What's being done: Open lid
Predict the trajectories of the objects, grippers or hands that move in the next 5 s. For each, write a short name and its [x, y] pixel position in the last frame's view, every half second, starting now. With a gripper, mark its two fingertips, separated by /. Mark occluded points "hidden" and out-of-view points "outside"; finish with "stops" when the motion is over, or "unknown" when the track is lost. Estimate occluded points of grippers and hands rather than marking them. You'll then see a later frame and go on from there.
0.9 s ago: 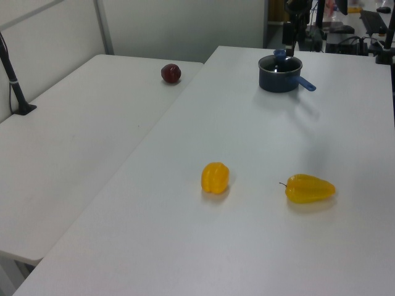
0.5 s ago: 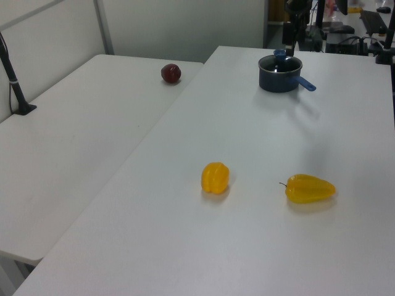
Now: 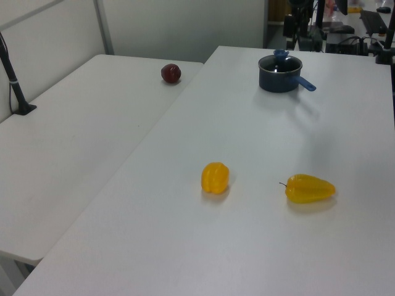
glass lid with blue knob: [280, 62] [280, 62] [280, 62] [280, 62] [280, 62] [280, 62] [280, 62] [280, 59] [273, 60] [258, 78] [244, 112]
gripper: [303, 35]/[290, 47] [305, 18]/[289, 27] [301, 28]/[284, 35] [293, 43]/[277, 50] [290, 48]/[274, 55] [288, 51]/[274, 57] [287, 53]/[275, 58] [286, 52]/[276, 56] [284, 44]/[273, 49] [261, 68]/[251, 74] [248, 101]/[239, 109]

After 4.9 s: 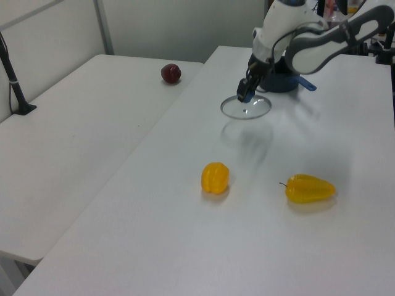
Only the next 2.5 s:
glass lid with blue knob: [246, 105] [239, 130] [233, 138] stops
gripper: [251, 92]/[241, 99] [242, 118]/[233, 126] [237, 125]/[228, 133] [239, 124]/[227, 135] [257, 95]/[240, 109] [281, 65]/[267, 79]

